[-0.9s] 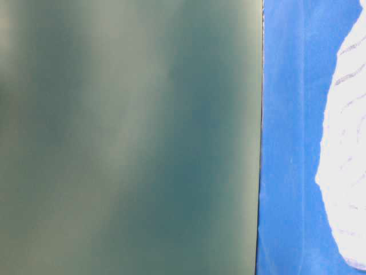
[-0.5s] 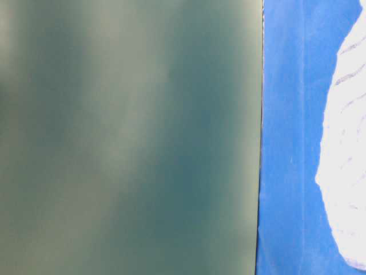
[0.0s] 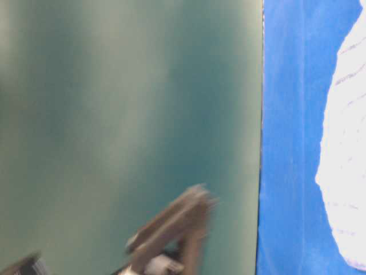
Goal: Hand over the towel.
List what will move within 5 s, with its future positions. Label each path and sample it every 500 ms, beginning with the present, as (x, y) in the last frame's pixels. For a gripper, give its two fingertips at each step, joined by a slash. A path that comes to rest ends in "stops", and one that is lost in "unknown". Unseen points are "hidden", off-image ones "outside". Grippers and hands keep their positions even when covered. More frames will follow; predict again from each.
white towel with blue stripes: (349, 146) (349, 146) (347, 136) (292, 109) (136, 125) (137, 126) (133, 157) (128, 188) (130, 190) (128, 185) (135, 176)
left gripper: (214, 201)/(199, 187) (365, 167)/(353, 156) (361, 152)/(353, 146) (236, 134)/(230, 132) (64, 164)/(56, 160) (64, 164)/(56, 161) (62, 165)/(54, 162) (60, 166)/(52, 163) (59, 169)/(51, 165) (49, 182)/(38, 177) (38, 220)/(13, 233)
right gripper: outside outside outside outside outside outside outside (130, 187)/(136, 175) (135, 182)/(139, 177) (138, 178)/(141, 174) (141, 171)/(144, 168)

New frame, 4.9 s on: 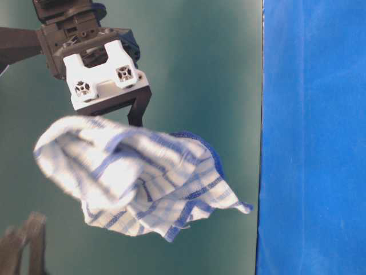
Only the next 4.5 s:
white towel with blue stripes: (134, 176) (142, 174) (222, 146) (312, 145) (338, 161) (341, 167) (342, 172) stops
left gripper: (39, 215)/(11, 230) (35, 252)/(23, 254) (35, 264)/(28, 261) (44, 260)/(37, 257) (46, 258)/(39, 256) (47, 258)/(40, 256) (47, 257)/(40, 255) (47, 257)/(40, 255) outside outside
right gripper: (140, 171)/(144, 168) (145, 169)/(148, 166) (208, 133)/(211, 129) (317, 128)/(318, 125) (361, 137)/(361, 126) (268, 118)/(271, 109) (158, 95)/(164, 90) (97, 82)/(105, 79) outside outside

